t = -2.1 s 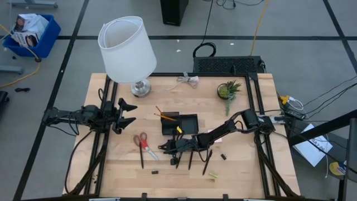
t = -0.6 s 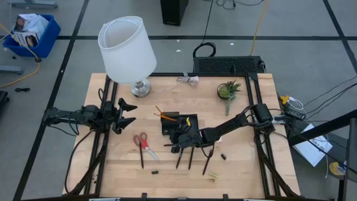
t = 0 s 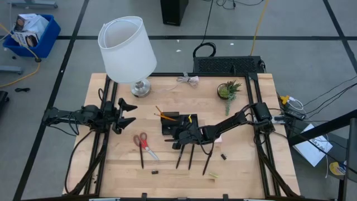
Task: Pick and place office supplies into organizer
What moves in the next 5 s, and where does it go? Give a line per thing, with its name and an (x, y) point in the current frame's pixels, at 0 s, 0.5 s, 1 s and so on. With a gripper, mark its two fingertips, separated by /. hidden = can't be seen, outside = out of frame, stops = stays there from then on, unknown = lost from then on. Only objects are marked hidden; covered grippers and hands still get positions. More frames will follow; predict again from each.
small black binder clip: (224, 156) (224, 156) hidden hidden hidden hidden (224, 156) (224, 156) (224, 156) (220, 156) (214, 155)
robot's right gripper: (169, 127)/(169, 127) (169, 128)/(169, 127) (168, 129)/(169, 126) (170, 140)/(171, 137) (187, 143)/(188, 140) (212, 148)/(213, 145) (225, 151)/(230, 147) (225, 154)/(229, 151) (225, 154)/(228, 152) (226, 153)/(226, 153) (220, 154)/(220, 153)

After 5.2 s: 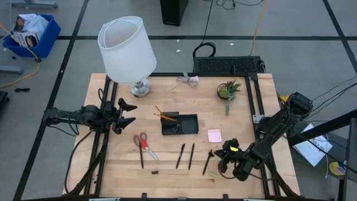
small black binder clip: (211, 155) (196, 149) (184, 142) (178, 136) (175, 130) (173, 130) (173, 130) (171, 130) (168, 130) stops
robot's right gripper: (214, 152)/(214, 152) (200, 147)/(200, 146) (186, 140)/(186, 140) (177, 135)/(177, 135) (176, 128)/(176, 128) (174, 126)/(174, 126) (173, 128)/(173, 128) (173, 128)/(173, 127) (172, 130)/(172, 125) (172, 137)/(173, 131) (182, 153)/(181, 148)

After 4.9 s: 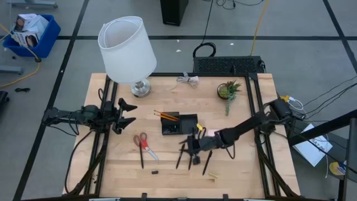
light green clip: (213, 176) (213, 176) (213, 176) (213, 176) (213, 176) (213, 176) (214, 177) (202, 166) (191, 156) (177, 137) (172, 131)
robot's right gripper: (179, 149)/(179, 144) (195, 160)/(195, 155) (211, 170)/(212, 165) (211, 177)/(212, 172) (212, 177)/(213, 172) (213, 177)/(214, 173) (212, 174)/(212, 173) (202, 165)/(202, 164) (188, 154)/(188, 153) (175, 136)/(175, 135) (171, 127)/(171, 126)

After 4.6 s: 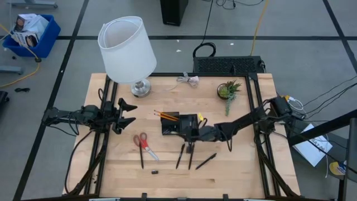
robot's right gripper: (174, 132)/(174, 131) (171, 127)/(171, 126) (170, 129)/(170, 128) (171, 128)/(172, 126) (172, 129)/(172, 126) (172, 129)/(172, 126) (171, 139)/(171, 136) (183, 161)/(182, 158) (193, 167)/(193, 164) (204, 151)/(205, 149) (215, 147)/(216, 145)

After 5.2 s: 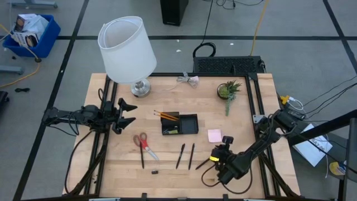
pink sticky note pad: (215, 136) (215, 136) (215, 136) (215, 136) (215, 134) (215, 132) (209, 133) (206, 137) (203, 140) stops
robot's right gripper: (216, 146)/(216, 145) (210, 146)/(211, 142) (210, 144)/(211, 139) (212, 141)/(212, 137) (212, 140)/(212, 139) (212, 137)/(212, 137) (204, 137)/(204, 137) (203, 135)/(203, 135) (207, 136)/(207, 136) (207, 151)/(206, 146) (205, 148)/(204, 143)

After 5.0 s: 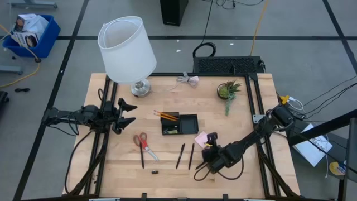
pink sticky note pad: (203, 140) (203, 138) (204, 136) (205, 136) (205, 133) (204, 130) (199, 127) (194, 123) (189, 119) (188, 122) (188, 123)
robot's right gripper: (205, 148)/(204, 143) (203, 146)/(203, 143) (203, 142)/(203, 142) (204, 142)/(204, 142) (204, 138)/(204, 138) (204, 135)/(204, 135) (196, 130)/(196, 130) (189, 123)/(189, 123) (187, 126)/(187, 125) (186, 130)/(187, 126) (186, 131)/(186, 128)

